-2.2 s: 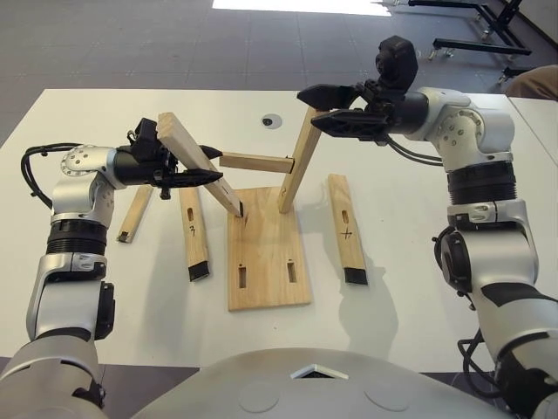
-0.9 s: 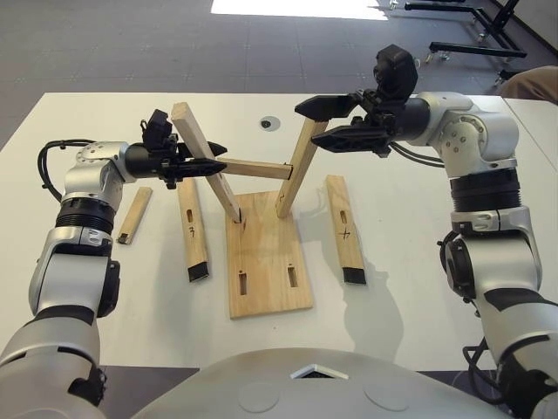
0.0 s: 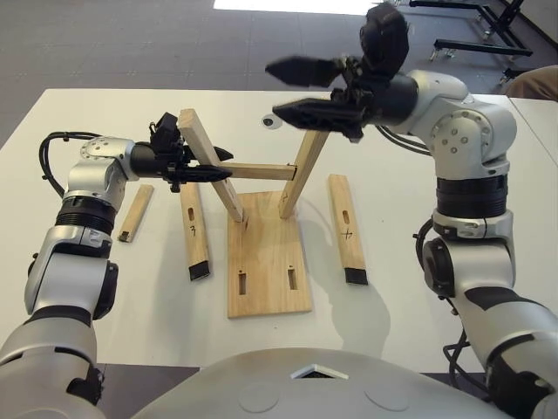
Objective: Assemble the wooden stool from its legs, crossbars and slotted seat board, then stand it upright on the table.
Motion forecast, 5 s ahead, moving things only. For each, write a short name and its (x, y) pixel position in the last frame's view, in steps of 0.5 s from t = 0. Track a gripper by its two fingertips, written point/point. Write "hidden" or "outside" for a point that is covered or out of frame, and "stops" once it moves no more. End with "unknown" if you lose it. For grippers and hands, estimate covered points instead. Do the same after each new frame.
slotted wooden seat board: (267, 252) (266, 253) (266, 254) (267, 255) (264, 257) (262, 256) (257, 253) (254, 248) (257, 245) (266, 251) (266, 251)
wooden stool leg: (211, 167) (211, 167) (210, 168) (212, 169) (208, 170) (209, 169) (204, 167) (205, 160) (205, 157) (208, 168) (208, 167)
left gripper: (234, 156)/(233, 173) (233, 157)/(232, 175) (232, 158)/(231, 176) (234, 161)/(233, 177) (230, 161)/(229, 180) (232, 161)/(230, 180) (227, 160)/(226, 178) (231, 158)/(231, 183) (235, 161)/(239, 193) (213, 146)/(222, 178) (178, 113)/(194, 148)
right gripper: (265, 68)/(272, 109) (251, 92)/(253, 135) (237, 116)/(235, 161) (239, 123)/(240, 169) (438, 52)/(412, 81) (340, 119)/(330, 144) (313, 130)/(306, 156) (316, 128)/(307, 156) (322, 113)/(313, 144) (338, 58)/(330, 83) (343, 0)/(327, 12)

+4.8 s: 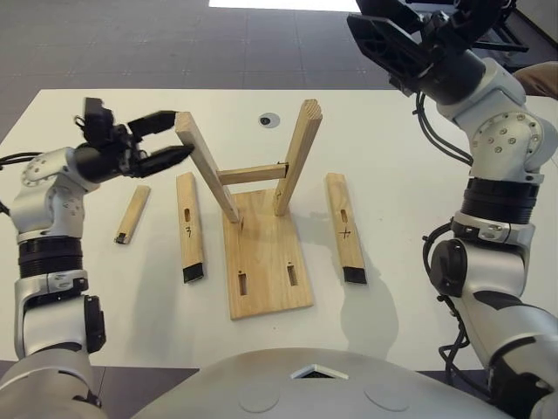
wooden crossbar: (134, 214) (134, 214) (134, 214) (134, 214) (134, 214) (134, 214) (135, 215) hidden (266, 12) (269, 14) (294, 10)
left gripper: (178, 113)/(194, 148) outside outside (144, 0)/(176, 0) (96, 200)/(130, 203) (122, 219)/(149, 219) (125, 222)/(139, 223) (179, 0)/(209, 0) (244, 10)/(260, 39) (247, 10)/(263, 40) (236, 7)/(257, 38)
right gripper: (356, 0)/(347, 17) (324, 0)/(297, 4) (302, 27)/(286, 49) (353, 0)/(335, 3) (408, 88)/(392, 96) (379, 86)/(365, 98) (383, 74)/(369, 88) (392, 0)/(362, 0) (344, 0)/(314, 0) (354, 0)/(327, 0) outside

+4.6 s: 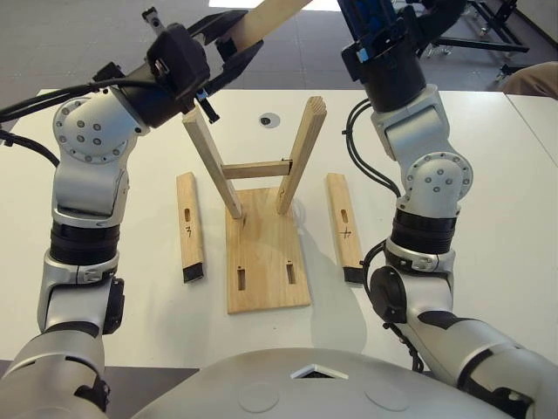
wooden crossbar: (269, 14) (300, 9) (331, 4) (359, 27) (376, 159) (378, 192) (368, 197) stops
left gripper: (248, 10)/(263, 40) (233, 7)/(256, 38) (219, 3)/(248, 36) (179, 0)/(217, 29) (37, 0)/(88, 5) (17, 0)/(81, 0) (34, 0)/(95, 0) (51, 0)/(110, 0) (58, 0)/(117, 0) stops
right gripper: (356, 0)/(330, 0) outside outside outside (401, 155)/(383, 153) (397, 163)/(381, 160) (386, 169)/(370, 166) (391, 167)/(375, 164) (391, 168)/(376, 166) (389, 168)/(372, 165) (386, 167)/(370, 166)

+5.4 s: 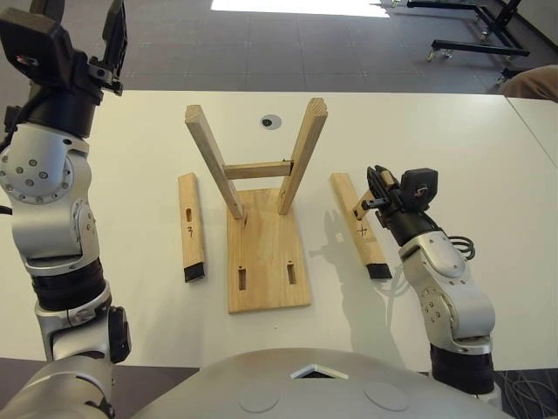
wooden crossbar: (374, 195) (377, 193) (376, 193) (373, 193) (373, 194) (374, 195) (374, 194) (372, 194) (374, 193) (380, 182) (399, 138)
wooden leg marked 4: (360, 224) (363, 222) (364, 222) (364, 222) (364, 222) (364, 222) (364, 222) (364, 222) (364, 222) (364, 210) (372, 137)
left gripper: (61, 0)/(120, 0) (62, 0)/(120, 0) (63, 0)/(120, 0) (62, 0)/(119, 0) (64, 0)/(121, 0) (66, 0)/(123, 1) (49, 0)/(110, 1) (46, 0)/(107, 7) (52, 0)/(109, 12) (52, 0)/(108, 12) (80, 11)/(126, 27)
right gripper: (385, 167)/(369, 167) (387, 166)/(372, 166) (387, 180)/(364, 181) (402, 143)/(367, 148) (409, 107)/(370, 115) (412, 113)/(378, 115) (447, 133)/(413, 129) (408, 200)/(374, 206) (389, 225)/(356, 231) (383, 223)/(359, 230) (390, 158)/(364, 165)

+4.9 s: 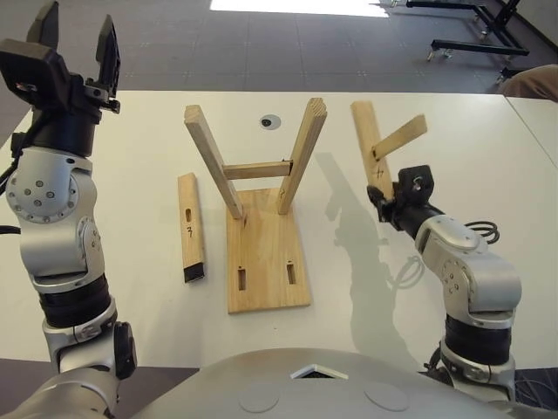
wooden crossbar: (399, 138) hidden hidden (332, 45) (320, 46) (308, 47) (277, 46) (270, 203) (275, 222) (278, 252) (279, 252)
wooden leg marked 4: (375, 161) (363, 38) (289, 46) (216, 78) (205, 78) (194, 77) (173, 74) (194, 196) (217, 223) (219, 249) (221, 252)
left gripper: (57, 1)/(109, 14) (171, 52)/(194, 79) (223, 51)/(231, 84) (251, 38)/(248, 74) (241, 33)/(238, 61) (231, 27)/(228, 49) (201, 13)/(201, 34) (234, 174)/(242, 207) (245, 200)/(256, 227) (254, 229)/(259, 262) (254, 232)/(261, 263)
right gripper: (393, 182)/(368, 186) (379, 66)/(349, 82) (325, 84)/(303, 110) (274, 126)/(262, 161) (273, 131)/(262, 168) (272, 137)/(263, 175) (316, 147)/(315, 188) (359, 125)/(355, 154) (353, 135)/(349, 162) (350, 134)/(346, 159) (349, 136)/(345, 161)

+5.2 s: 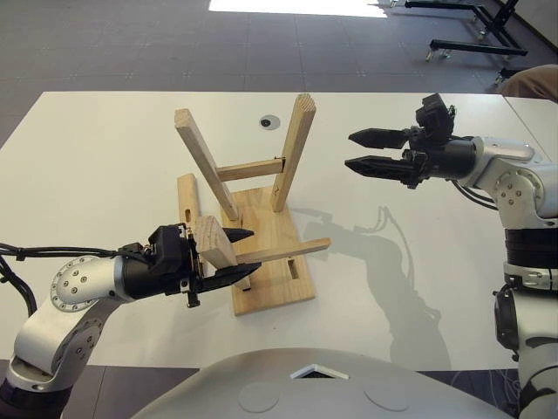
slotted wooden seat board: (265, 249) (264, 247) (263, 246) (255, 242) stops
wooden crossbar: (279, 252) (276, 254) (273, 256) (260, 259) stops
wooden leg marked 3: (190, 228) (190, 228) (190, 228) (190, 228) (190, 228) (180, 216) (131, 154) (82, 93) (192, 41) (261, 54) (271, 58)
wooden leg marked 4: (222, 253) (216, 257) (210, 261) (192, 262) stops
left gripper: (255, 233)/(262, 264) (229, 219)/(242, 262) (203, 205)/(223, 260) (84, 155)/(111, 184) (173, 200)/(202, 202) (170, 214)/(200, 216) (117, 164)/(150, 165) (65, 114)/(101, 114) (177, 45)/(202, 68) (235, 69)/(252, 102) (242, 76)/(257, 111)
right gripper: (348, 137)/(344, 162) (347, 133)/(343, 159) (346, 130)/(341, 155) (347, 132)/(340, 156) (334, 155)/(323, 180) (335, 162)/(323, 188) (348, 130)/(336, 155) (362, 97)/(350, 121) (369, 18)/(342, 23) (353, 0)/(328, 0) (347, 0)/(325, 0)

